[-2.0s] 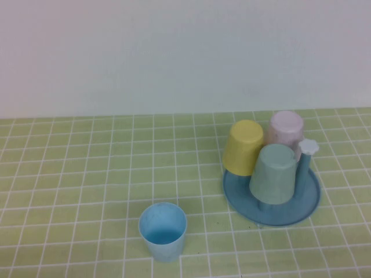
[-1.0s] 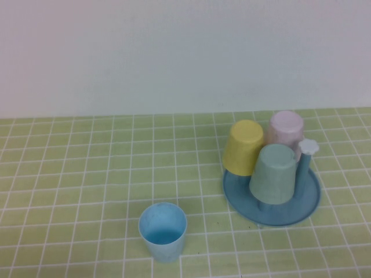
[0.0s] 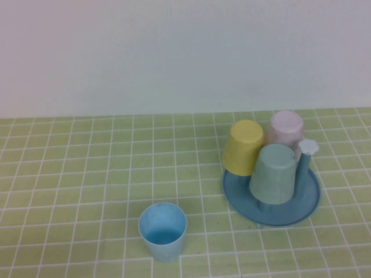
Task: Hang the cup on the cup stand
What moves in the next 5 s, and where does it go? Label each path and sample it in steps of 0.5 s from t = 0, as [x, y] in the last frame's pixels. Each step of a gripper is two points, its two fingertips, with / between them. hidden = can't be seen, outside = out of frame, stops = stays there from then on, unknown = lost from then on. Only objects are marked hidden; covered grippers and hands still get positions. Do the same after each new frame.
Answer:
robot's left gripper: outside outside outside outside [41, 228]/[41, 228] [76, 221]/[76, 221] [104, 215]/[107, 216] [91, 206]/[109, 214] [100, 202]/[119, 208] [109, 196]/[129, 202] [129, 203]/[148, 206]

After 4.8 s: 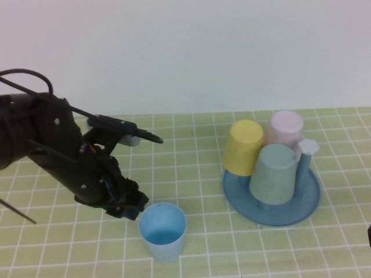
light blue cup: [163, 232] [173, 220] [182, 208] [190, 192] [196, 170] [202, 148] [209, 149] [215, 156] [215, 160] [222, 168] [223, 178]
robot's left gripper: [119, 200]/[138, 205] [136, 207]/[153, 209] [152, 198]/[152, 198] [184, 154]/[184, 154] [174, 140]/[174, 140] [180, 128]/[180, 128] [196, 140]/[196, 140] [200, 144]/[200, 144] [181, 151]/[197, 156] [153, 143]/[168, 163] [176, 163]/[184, 192]
robot's right gripper: outside outside outside [347, 225]/[347, 225] [282, 206]/[284, 186] [260, 191]/[270, 140] [244, 185]/[254, 137] [235, 200]/[241, 162] [233, 201]/[238, 165] [242, 211]/[247, 176] [243, 219]/[247, 184]

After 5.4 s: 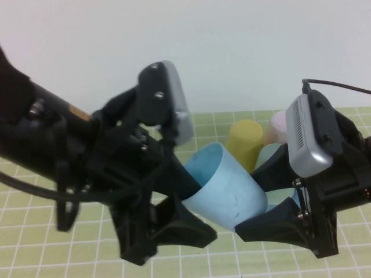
light blue cup: [223, 187] [224, 194] [210, 193] [190, 177] [193, 126] [243, 112] [256, 121] [260, 128] [294, 112] [339, 98] [360, 92]
robot's left gripper: [198, 186]/[207, 221] [203, 200]/[203, 200] [200, 209]/[200, 209] [172, 180]/[172, 180] [192, 122]/[192, 122] [250, 142]/[250, 142] [253, 138]/[253, 138] [249, 136]/[258, 145] [265, 180]/[277, 198] [200, 210]/[200, 210] [88, 157]/[88, 157]
robot's right gripper: [243, 229]/[245, 192] [243, 238]/[243, 200] [254, 271]/[258, 229] [240, 191]/[269, 194] [252, 48]/[254, 103] [260, 86]/[261, 138] [259, 87]/[259, 140] [256, 95]/[258, 134] [287, 70]/[296, 101] [356, 42]/outside [353, 47]/outside

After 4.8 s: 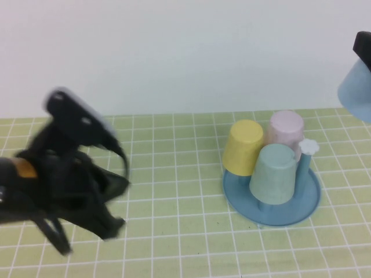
light blue cup: [365, 90] [352, 96] [331, 110] [319, 126] [316, 140] [313, 154] [311, 160] stops
robot's left gripper: [117, 176]/[117, 176] [48, 146]/[48, 146] [16, 202]/[16, 202] [12, 209]/[12, 209] [11, 206]/[11, 206] [11, 206]/[11, 206] [18, 212]/[18, 212] [24, 215]/[24, 215] [23, 208]/[23, 208] [23, 210]/[23, 210] [11, 226]/[11, 226]
robot's right gripper: [361, 40]/outside [328, 68]/[364, 43] [296, 98]/[325, 75] [284, 105]/[310, 86] [281, 118]/[305, 100] [277, 121]/[308, 101] [319, 90]/[323, 88] outside outside outside outside

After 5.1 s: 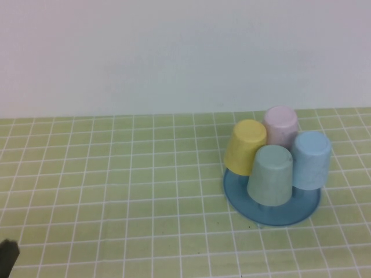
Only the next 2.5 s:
robot's left gripper: [7, 246]/[7, 246] outside stops

